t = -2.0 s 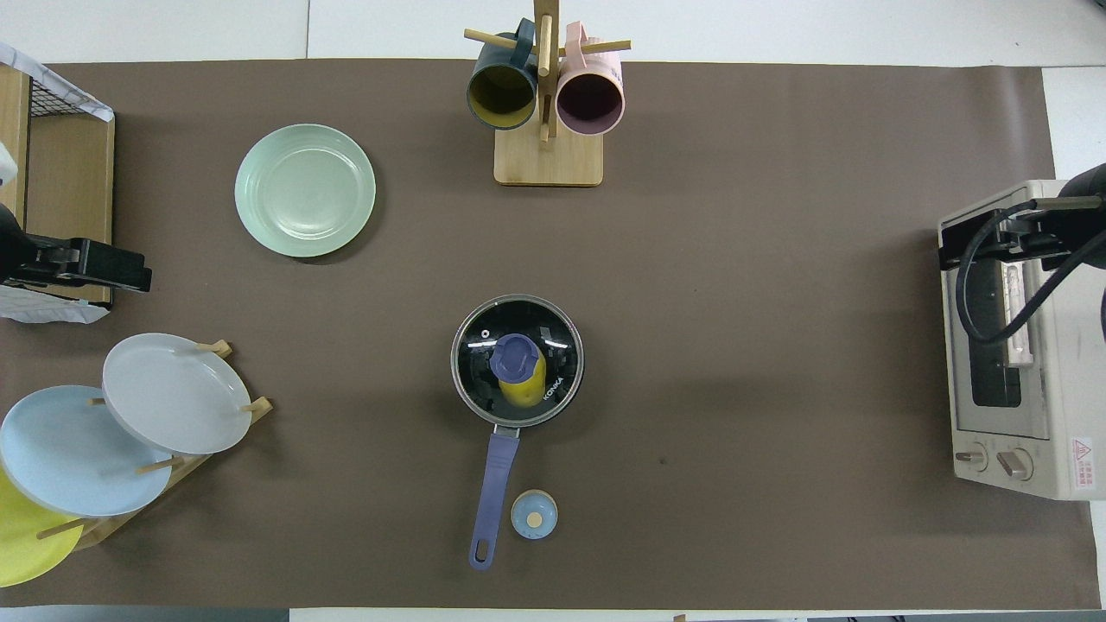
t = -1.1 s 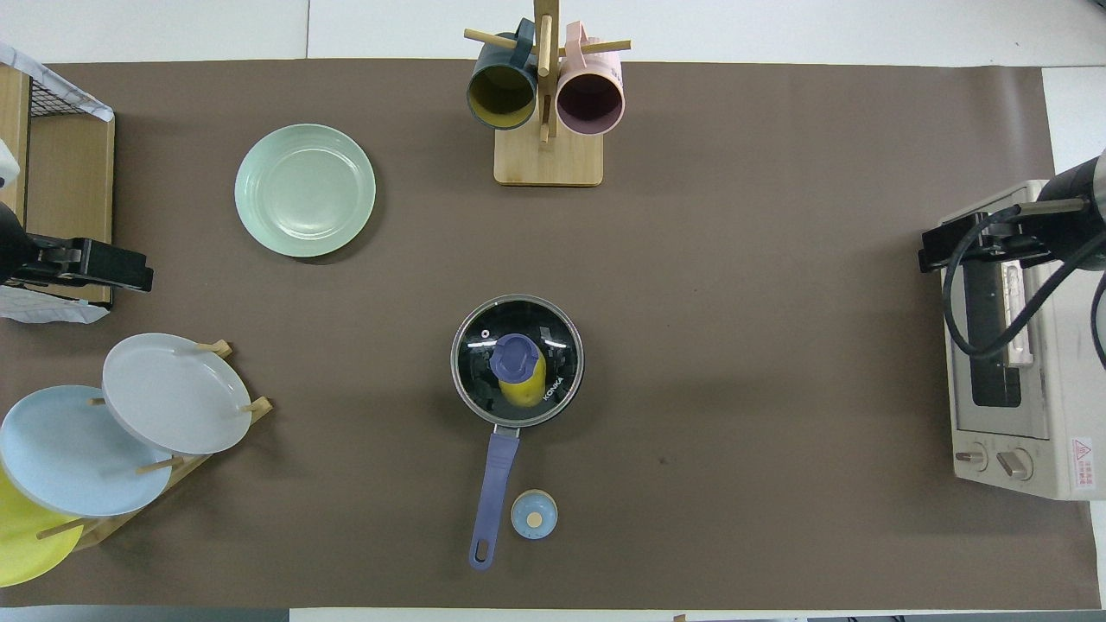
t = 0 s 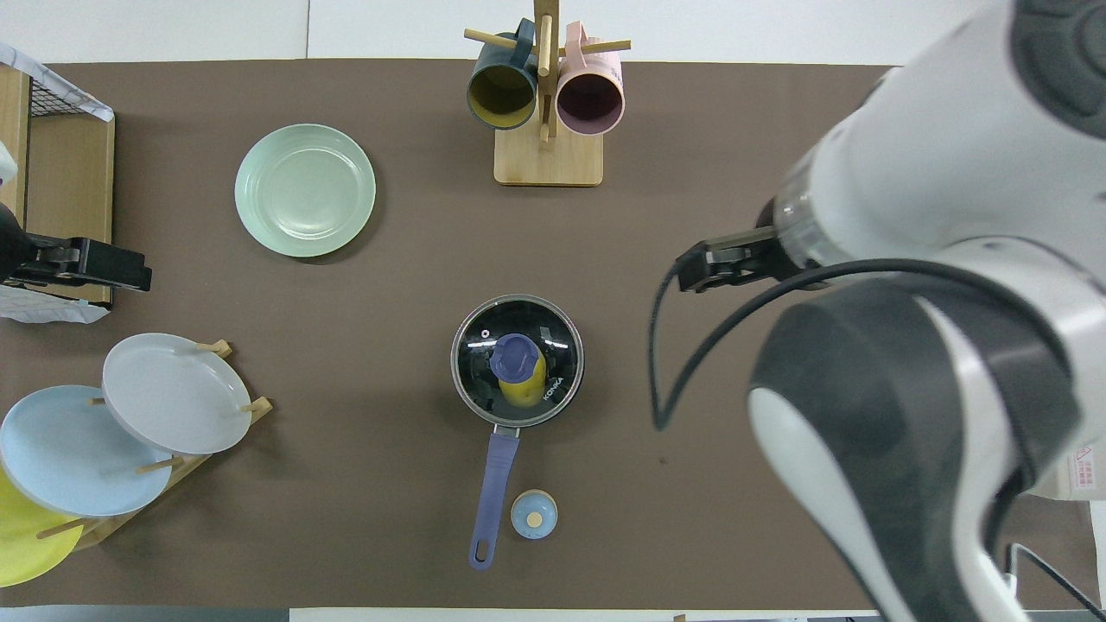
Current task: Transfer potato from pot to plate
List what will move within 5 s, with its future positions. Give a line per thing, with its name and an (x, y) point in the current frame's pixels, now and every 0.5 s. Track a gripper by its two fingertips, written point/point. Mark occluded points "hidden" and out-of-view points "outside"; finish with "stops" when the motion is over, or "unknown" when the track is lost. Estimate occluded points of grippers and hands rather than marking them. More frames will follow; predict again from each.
glass lid with blue knob: (517, 359) hidden (517, 359) hidden hidden (522, 354) (550, 338) (667, 275) (802, 290) (810, 316) (809, 313)
robot's left gripper: (139, 277)/(41, 273) (141, 277)/(44, 273) (141, 277)/(44, 273) (140, 277)/(43, 274) (139, 277)/(41, 273) (139, 277)/(41, 273) (140, 277)/(42, 273) (165, 279)/(68, 276) (198, 307)/(103, 304) (405, 329)/(321, 333) (517, 342)/(447, 345)
robot's right gripper: (673, 286)/(583, 302) (540, 332)/(465, 343) (542, 341)/(473, 355) (552, 337)/(485, 352) (549, 342)/(491, 355) (541, 345)/(495, 355) (604, 285)/(555, 297) (799, 230)/(755, 249) (829, 262)/(790, 281) (848, 287)/(798, 309) (890, 253)/(824, 283)

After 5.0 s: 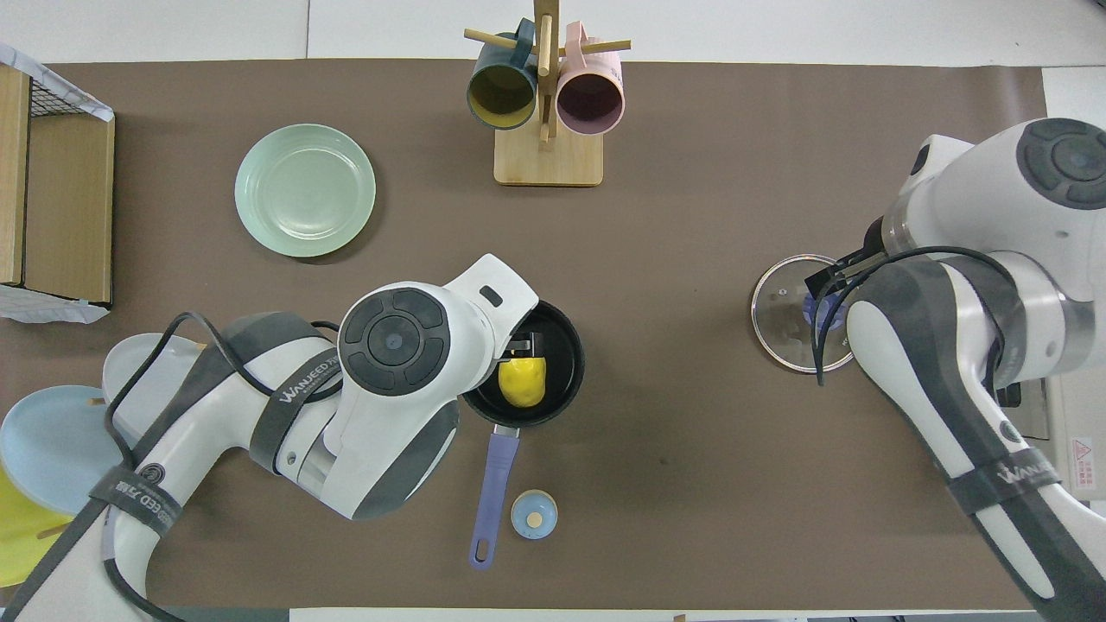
yellow potato: (522, 373) (522, 373) (522, 373) hidden hidden hidden (515, 363) (445, 306) (316, 241) (292, 204) (297, 201)
robot's left gripper: (515, 343)/(445, 346) (538, 347)/(471, 353) (551, 361)/(487, 364) (552, 371)/(490, 372) (552, 374)/(493, 375) (541, 372)/(501, 373) (538, 363)/(497, 366) (478, 310)/(431, 320) (330, 233)/(283, 241) (302, 199)/(261, 204) (310, 195)/(271, 199)
robot's right gripper: (882, 256)/(817, 286) (980, 240)/(890, 263) (997, 262)/(902, 269) (1003, 269)/(907, 276) (1014, 274)/(916, 281) (1021, 271)/(923, 276) (1028, 272)/(930, 276) (1031, 272)/(933, 275) (1047, 272)/(949, 273) (1072, 258)/(973, 256) (1071, 259)/(972, 256)

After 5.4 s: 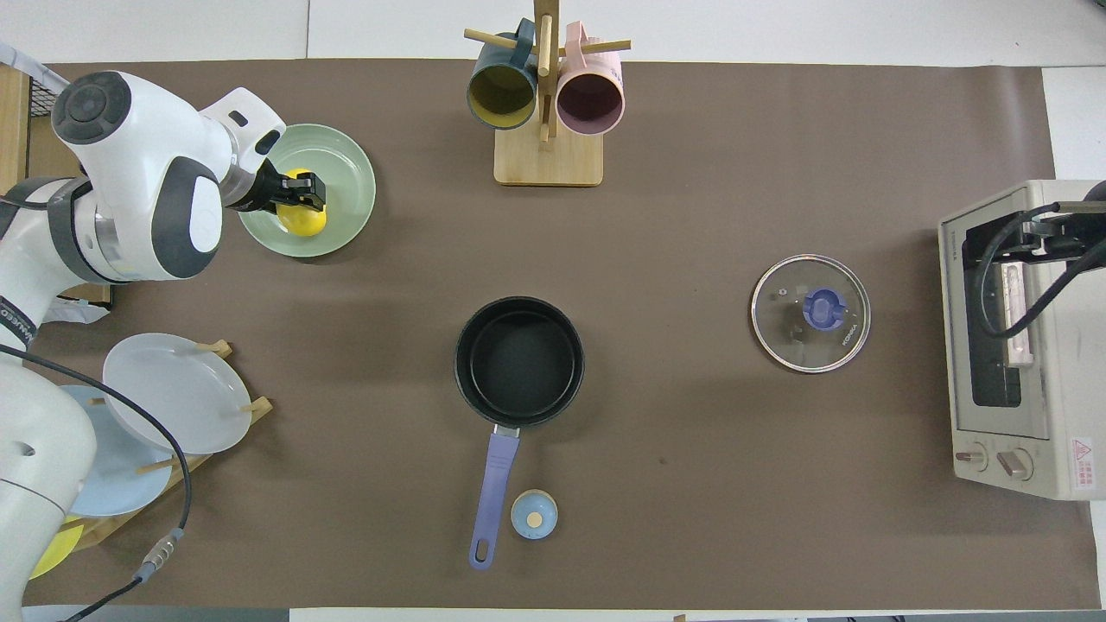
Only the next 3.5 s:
robot's left gripper: (314, 202)/(276, 205) (282, 178)/(217, 182) (136, 195)/(51, 207) (107, 289)/(16, 299) (77, 286)/outside (92, 301)/outside (100, 301)/outside (106, 278)/(9, 283)

